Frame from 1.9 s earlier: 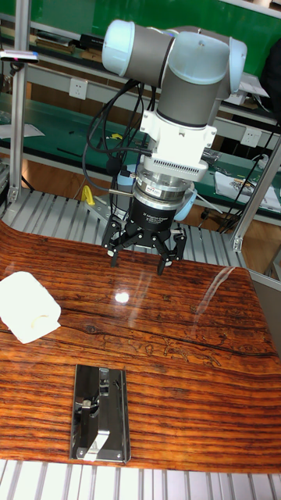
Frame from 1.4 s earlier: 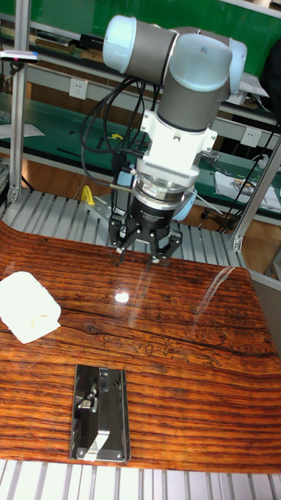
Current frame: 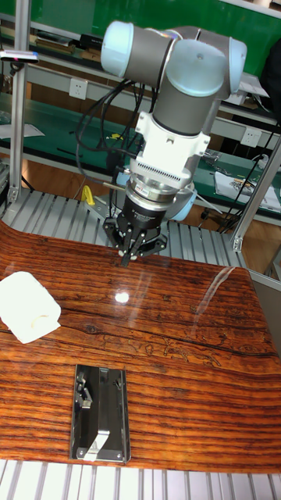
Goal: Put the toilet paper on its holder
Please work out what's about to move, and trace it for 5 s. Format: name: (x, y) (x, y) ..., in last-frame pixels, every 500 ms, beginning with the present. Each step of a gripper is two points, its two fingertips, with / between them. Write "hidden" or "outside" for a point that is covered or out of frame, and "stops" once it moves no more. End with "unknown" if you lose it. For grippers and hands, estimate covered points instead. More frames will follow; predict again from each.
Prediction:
black two-finger gripper: (123, 265)/(126, 266) (112, 267)/(116, 268) (101, 268)/(106, 269) (97, 268)/(101, 269) (96, 269)/(101, 269) (97, 269)/(101, 270) (98, 269)/(102, 270) (99, 269)/(105, 269) (100, 269)/(108, 269) (98, 269)/(105, 270) (96, 269)/(100, 270)

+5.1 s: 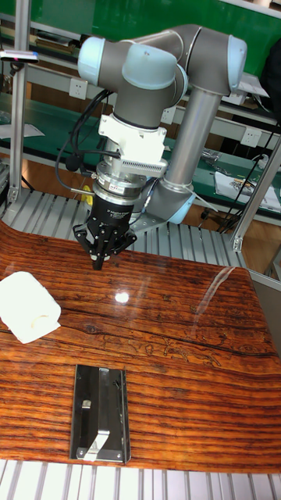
black two-finger gripper: (95, 269)/(99, 270) (87, 268)/(104, 266) (62, 268)/(83, 263) (35, 268)/(59, 260) (31, 271)/(55, 262) (28, 273)/(51, 263) (26, 274)/(38, 270) (21, 274)/(28, 273) (3, 269)/(29, 263) (8, 274)/(37, 264) (13, 278)/(44, 265)

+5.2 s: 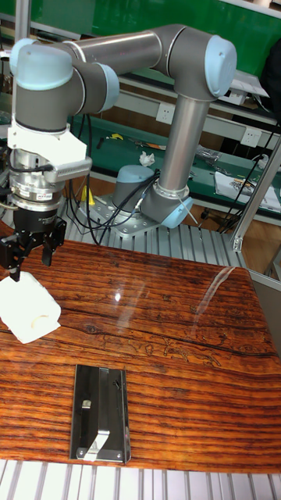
white toilet paper roll: (28, 306) (28, 306) (28, 306) (28, 307) (29, 308) (29, 310) (25, 312) (19, 314) (14, 316) (10, 317) (10, 316)
black two-finger gripper: (15, 280)/(47, 265) (13, 285)/(44, 269) (10, 289)/(41, 274) (9, 292)/(37, 278) (16, 292)/(34, 284) (22, 293)/(31, 289) (18, 294)/(25, 292) (12, 295)/(19, 294) (9, 296)/(16, 295) (6, 296)/(13, 295) (4, 296)/(11, 294)

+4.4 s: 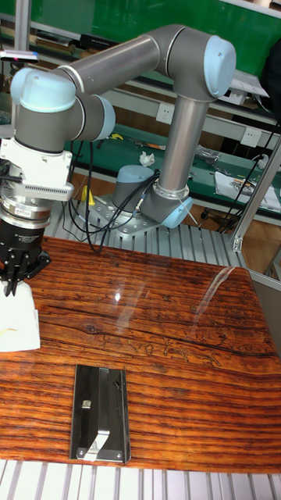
white toilet paper roll: (10, 317) (10, 316) (9, 315) (9, 314) (8, 312) (8, 309) (9, 312) (10, 316) stops
black two-finger gripper: (7, 296)/(14, 295) (4, 296)/(11, 294) (2, 296)/(9, 293) (0, 297)/(7, 292) (0, 293)/(6, 289) (0, 288)/(4, 284) (0, 284)/(8, 282) (0, 281)/(12, 279) (0, 284)/(17, 282) (0, 292)/(21, 288) (0, 300)/(26, 294)

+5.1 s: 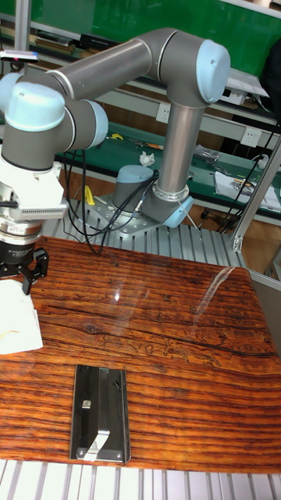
white toilet paper roll: (10, 317) (9, 318) (9, 319) (8, 321) (15, 321) (25, 321) (35, 319) (46, 315) stops
black two-finger gripper: (0, 300)/(26, 294) (0, 303)/(25, 297) (0, 306)/(22, 300) (0, 308)/(15, 301) (1, 309)/(13, 303) (1, 309)/(14, 307) (2, 307)/(19, 306) (0, 296)/(43, 291) (8, 300)/(53, 293) (17, 305)/(64, 296) (20, 310)/(64, 299)

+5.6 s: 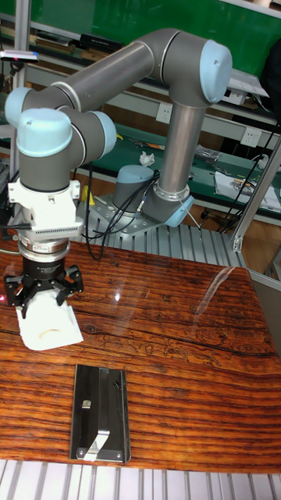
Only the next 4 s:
white toilet paper roll: (46, 316) (52, 317) (58, 317) (59, 313) (59, 309) (69, 310) (80, 311) (85, 314) (90, 317)
black two-finger gripper: (24, 318)/(59, 305) (28, 317)/(47, 302) (35, 315)/(44, 299) (37, 308)/(45, 293) (37, 301)/(46, 287) (48, 302)/(58, 288) (59, 303)/(69, 289) (65, 306)/(75, 292) (70, 309)/(79, 295)

